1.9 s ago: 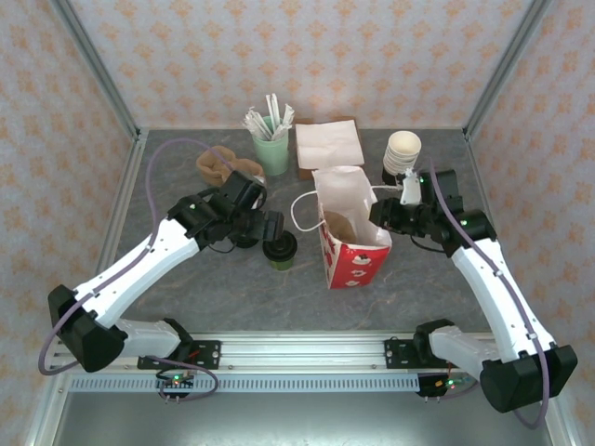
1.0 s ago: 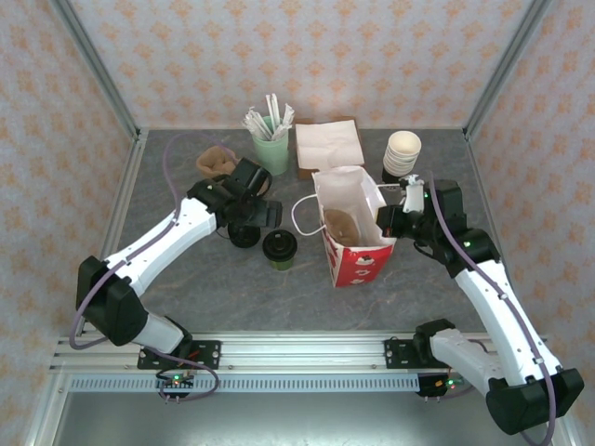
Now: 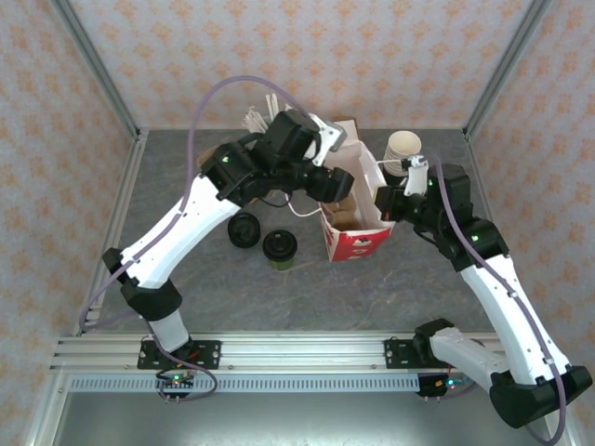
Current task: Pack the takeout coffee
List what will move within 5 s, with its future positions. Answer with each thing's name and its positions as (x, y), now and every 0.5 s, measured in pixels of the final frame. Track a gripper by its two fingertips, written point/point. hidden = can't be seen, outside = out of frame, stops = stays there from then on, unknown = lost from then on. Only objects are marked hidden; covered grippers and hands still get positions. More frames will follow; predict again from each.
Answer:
red and white paper bag: (356, 203) (361, 205) (359, 207) (357, 209) (355, 211) (350, 218) (340, 229) (337, 241) (343, 230) (344, 223) (345, 223)
brown pulp cup carrier: (342, 211) (364, 207) (357, 211) (352, 214) (354, 216) (348, 223) (339, 233) (336, 248) (344, 240) (346, 235) (349, 235)
robot's left gripper: (323, 169)/(347, 181) (327, 201)/(346, 212) (330, 211)/(347, 221) (348, 203)/(363, 210) (341, 214)/(355, 222) (338, 215)/(350, 225) (333, 213)/(344, 224) (323, 223)/(334, 233) (322, 232)/(332, 242) (324, 235)/(335, 245) (327, 237)/(337, 247)
robot's right gripper: (376, 192)/(377, 192) (383, 196)/(384, 196) (380, 196)/(381, 196) (379, 198)/(379, 198) (378, 197)/(379, 198) (368, 200)/(368, 200) (356, 204)/(357, 204) (360, 212)/(360, 212) (367, 207)/(368, 207) (365, 198)/(365, 198) (364, 201)/(365, 201)

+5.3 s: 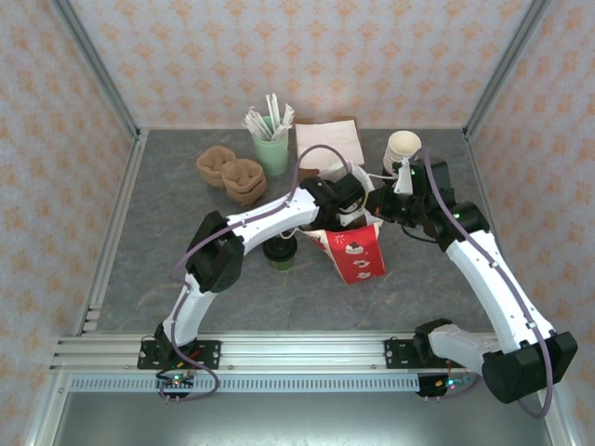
red and white paper bag: (346, 224) (347, 225) (346, 225) (344, 225) (349, 222) (354, 208) (353, 206) (351, 210) (356, 206) (353, 214) (355, 213)
brown pulp cup carrier: (350, 236) (351, 237) (347, 237) (343, 236) (347, 230) (356, 215) (354, 214) (351, 224) (354, 224) (347, 232) (348, 232)
robot's left gripper: (330, 239)/(341, 249) (336, 242)/(347, 251) (340, 242)/(352, 252) (331, 231)/(346, 242) (333, 206)/(352, 218) (324, 167)/(346, 173) (267, 158)/(292, 158) (264, 192)/(288, 190) (254, 215)/(280, 214) (252, 228)/(284, 233) (259, 231)/(290, 237)
robot's right gripper: (365, 202)/(366, 202) (367, 202)/(367, 203) (368, 203)/(369, 203) (369, 200)/(370, 201) (373, 201)/(374, 201) (378, 195)/(379, 196) (381, 200)/(382, 200) (376, 200)/(376, 200) (382, 198)/(383, 199) stops

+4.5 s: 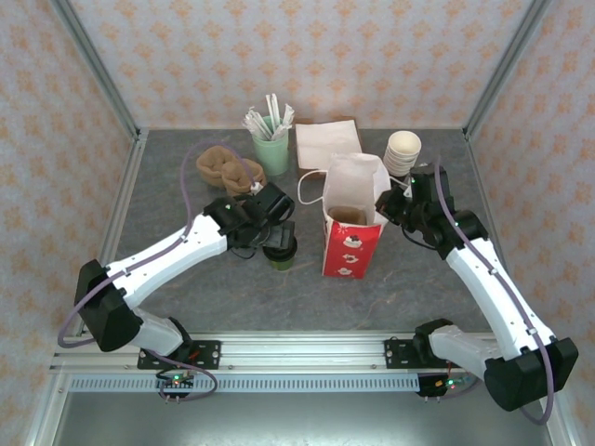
red and white paper bag: (353, 214) (355, 213) (356, 213) (356, 214) (355, 214) (355, 214) (355, 214) (355, 214) (354, 214) (337, 216) (308, 218)
brown pulp cup carrier: (347, 232) (348, 232) (349, 232) (350, 232) (350, 232) (350, 232) (350, 232) (350, 232) (348, 232) (332, 233) (306, 235)
green coffee cup with black lid: (280, 250) (280, 250) (280, 250) (280, 250) (280, 250) (280, 250) (281, 249) (280, 245) (273, 234) (258, 202) (261, 183)
robot's left gripper: (252, 228)/(284, 232) (259, 231)/(290, 237) (260, 237)/(291, 244) (262, 235)/(292, 241) (263, 238)/(294, 245) (265, 241)/(294, 248) (267, 240)/(295, 246) (269, 239)/(293, 244) (256, 230)/(280, 233) (237, 199)/(263, 201) (228, 176)/(256, 180)
robot's right gripper: (380, 201)/(381, 202) (384, 201)/(385, 201) (383, 202)/(384, 203) (383, 202)/(383, 203) (382, 203)/(383, 203) (382, 203)/(383, 203) (382, 202)/(383, 203) (383, 202)/(383, 203) (382, 204)/(382, 205) (368, 208)/(369, 209) (334, 212)/(334, 212)

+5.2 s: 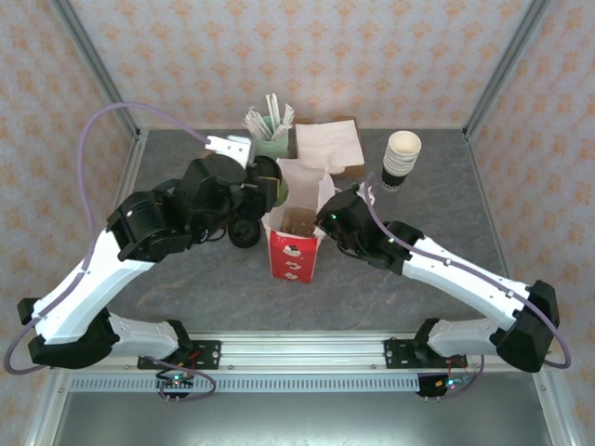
red and white paper bag: (297, 218) (295, 219) (295, 220) (295, 220) (295, 220) (295, 220) (295, 220) (294, 220) (294, 220) (295, 224) (295, 232)
green coffee cup with black lid: (268, 182) (286, 188) (293, 192) (296, 194) (300, 195) (301, 197) (298, 201) (295, 198) (298, 202) (298, 208) (297, 216)
robot's left gripper: (242, 176)/(269, 181) (265, 180)/(291, 187) (274, 182)/(301, 188) (277, 182)/(303, 185) (279, 184)/(305, 187) (280, 186)/(305, 188) (281, 189)/(305, 192) (276, 187)/(302, 189) (284, 194)/(309, 196) (283, 194)/(307, 196) (280, 209)/(304, 211)
robot's right gripper: (324, 212)/(325, 213) (316, 204)/(329, 214) (358, 169)/(371, 178) (338, 170)/(352, 174) (324, 175)/(338, 176) (322, 176)/(334, 178) (326, 160)/(340, 164) (329, 166)/(342, 171) (324, 175)/(337, 179) (323, 179)/(325, 180) (324, 192)/(324, 192)

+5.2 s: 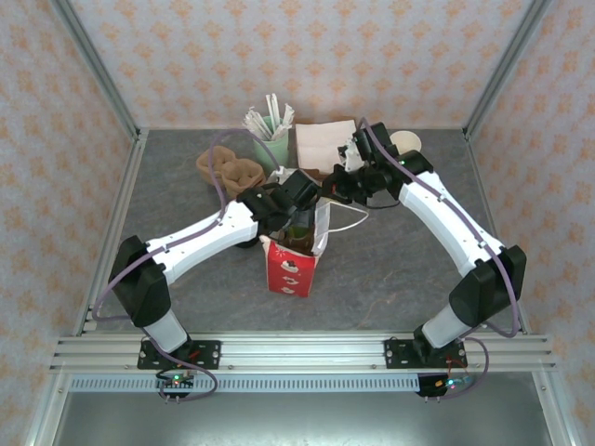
green coffee cup with black lid: (297, 219) (298, 223) (299, 227) stops
robot's left gripper: (282, 208)/(305, 210) (286, 209)/(309, 212) (285, 212)/(308, 215) (285, 218)/(308, 222) (286, 219)/(309, 223) (289, 219)/(311, 222) stops

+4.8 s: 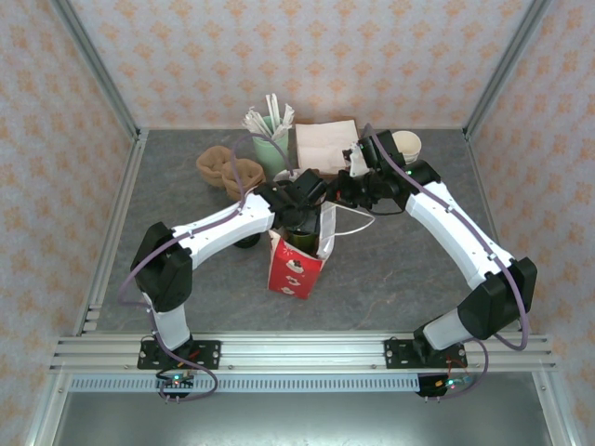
red and white paper bag: (300, 235) (299, 236) (299, 233) (298, 230) (298, 230) (298, 230) (298, 228) (301, 219) stops
brown pulp cup carrier: (298, 250) (297, 251) (297, 248) (297, 245) (297, 245) hidden hidden (304, 231) (305, 232) stops
green coffee cup with black lid: (302, 230) (302, 230) (302, 227) (301, 224) (302, 224) (303, 222) (304, 221) (309, 212) (309, 212) (309, 215) (311, 217)
robot's left gripper: (288, 217)/(315, 221) (287, 217)/(316, 222) (286, 214)/(318, 219) (284, 212)/(317, 216) (284, 212)/(318, 217) (284, 211)/(318, 216) (283, 210)/(318, 215) stops
robot's right gripper: (326, 198)/(327, 198) (327, 198)/(327, 198) (328, 195)/(328, 196) (327, 190)/(328, 191) (329, 191)/(329, 191) (332, 190)/(332, 190) (332, 189)/(334, 190) (323, 190)/(333, 193) (326, 194)/(335, 197) (333, 197)/(333, 197) (343, 201)/(343, 201)

